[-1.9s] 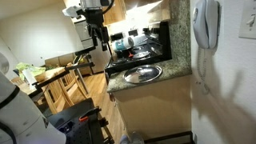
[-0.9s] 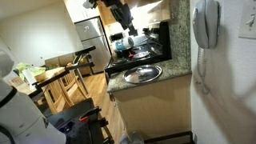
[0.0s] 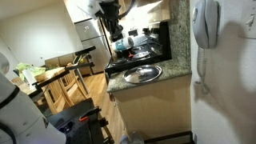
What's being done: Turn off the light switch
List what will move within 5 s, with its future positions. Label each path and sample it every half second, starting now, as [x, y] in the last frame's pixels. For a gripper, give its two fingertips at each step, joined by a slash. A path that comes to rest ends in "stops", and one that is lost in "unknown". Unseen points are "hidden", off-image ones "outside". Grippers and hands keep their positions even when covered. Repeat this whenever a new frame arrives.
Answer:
gripper: [116, 42]/[115, 41] [127, 32]/[127, 32] [146, 25]/[145, 25] [167, 30]/[167, 30] [174, 32]/[174, 32] [198, 39]/[197, 39] [197, 37]/[197, 37] [194, 41]/[193, 41] [187, 33]/[187, 33] [190, 32]/[190, 32] [210, 37]/[210, 37]

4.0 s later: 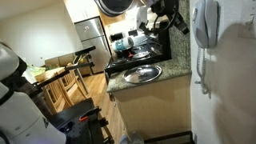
gripper: [187, 33]/[187, 33] [190, 32]/[190, 32] [210, 37]/[210, 37] [226, 27]/[226, 27] [227, 28]/[227, 28] [231, 29]/[231, 29] [225, 39]/[225, 39] [226, 50]/[226, 50] [244, 20]/[243, 20] [241, 7]/[241, 7] [237, 12]/[237, 11]

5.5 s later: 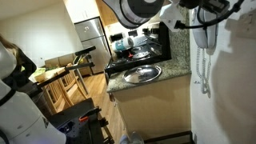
gripper: [228, 16]/[228, 16] [246, 23]/[246, 23] [240, 25]/[240, 25] [232, 29]/[232, 28] [235, 31]/[234, 31] [235, 31]/[235, 31] [245, 28]/[245, 28] [245, 28]/[244, 28] [243, 30]/[243, 30] [243, 30]/[243, 30] [240, 31]/[240, 31]

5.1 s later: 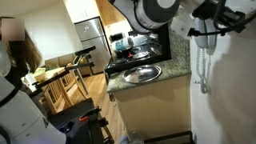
gripper: [241, 30]/[241, 30] [247, 29]/[247, 29] [254, 26]/[254, 26] [254, 25]/[254, 25] [243, 34]/[243, 34] [249, 33]/[249, 33] [250, 29]/[250, 29] [248, 29]/[248, 29] [251, 25]/[250, 25] outside outside

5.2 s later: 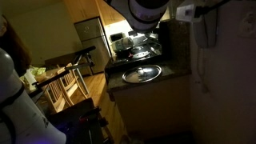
gripper: outside outside outside outside/[252, 8] outside/[250, 12] outside/[242, 13] [227, 21]/[203, 26] outside/[190, 3] outside stops

